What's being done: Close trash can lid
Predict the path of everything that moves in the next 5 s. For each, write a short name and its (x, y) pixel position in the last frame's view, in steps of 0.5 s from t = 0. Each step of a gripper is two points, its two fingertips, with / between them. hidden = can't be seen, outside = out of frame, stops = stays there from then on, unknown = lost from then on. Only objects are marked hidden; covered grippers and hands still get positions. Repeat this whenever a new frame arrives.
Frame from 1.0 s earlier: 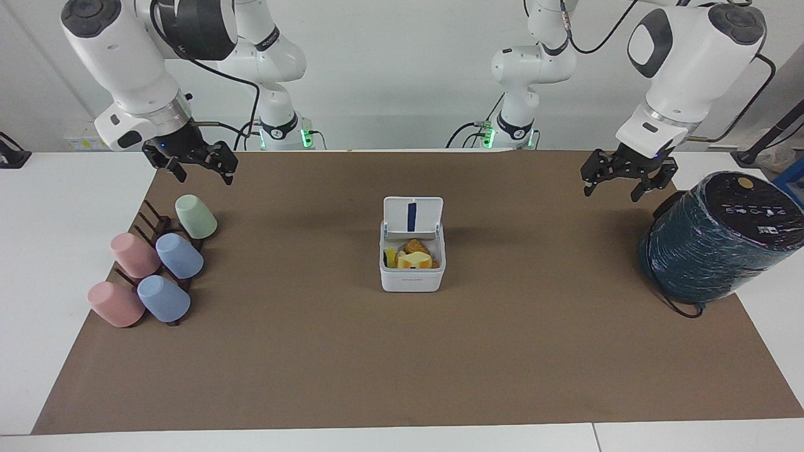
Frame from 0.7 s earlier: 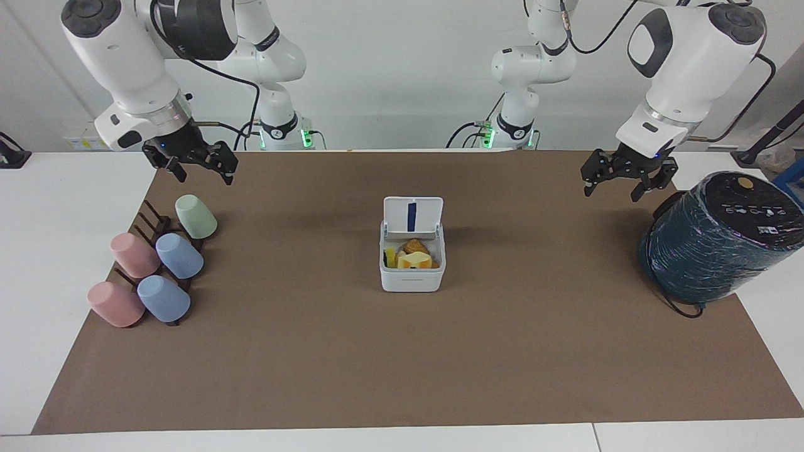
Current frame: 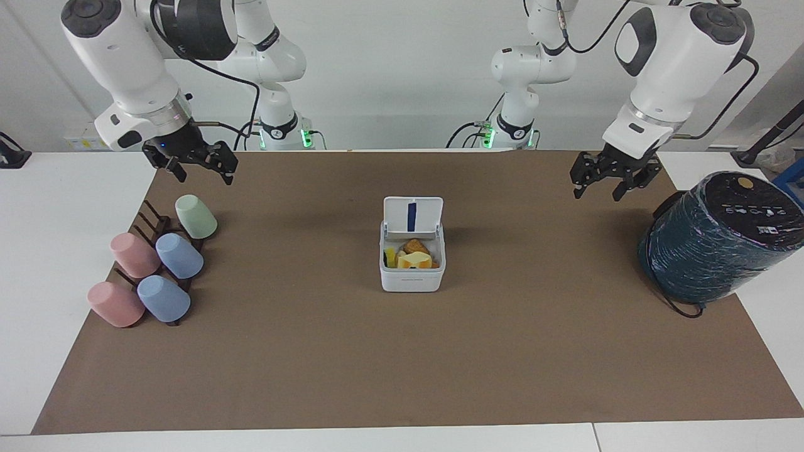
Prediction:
white trash can lid: (412, 215) (412, 215) (412, 215) (412, 215) (412, 216) (412, 225) (412, 237) (412, 244) stops
robot's left gripper: (579, 194)/(617, 196) (524, 186)/(535, 186) (468, 178)/(474, 178) (429, 185)/(432, 185) (416, 201)/(418, 201) (414, 223)/(415, 223) (412, 240)/(413, 240) (408, 252)/(410, 252) (408, 257)/(408, 257) (420, 259)/(421, 259) (454, 252)/(455, 252)

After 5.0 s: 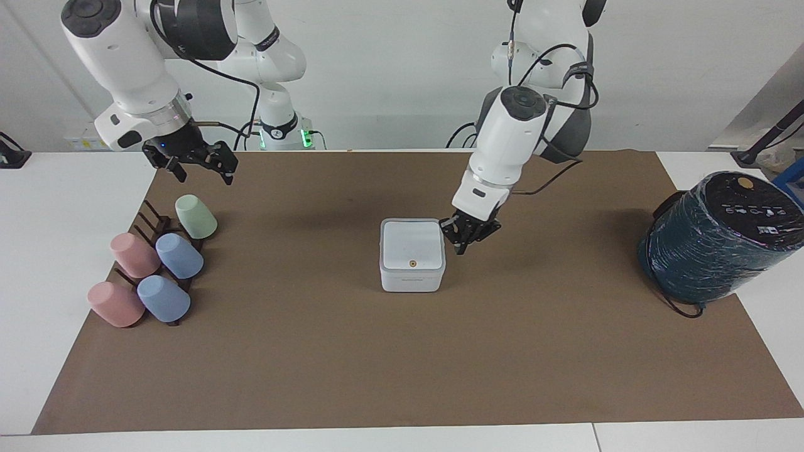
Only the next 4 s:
robot's left gripper: (458, 252)/(459, 252) (512, 246)/(515, 246) (581, 233)/(594, 234) (604, 227)/(641, 231) (605, 224)/(650, 230) (604, 221)/(649, 226) stops

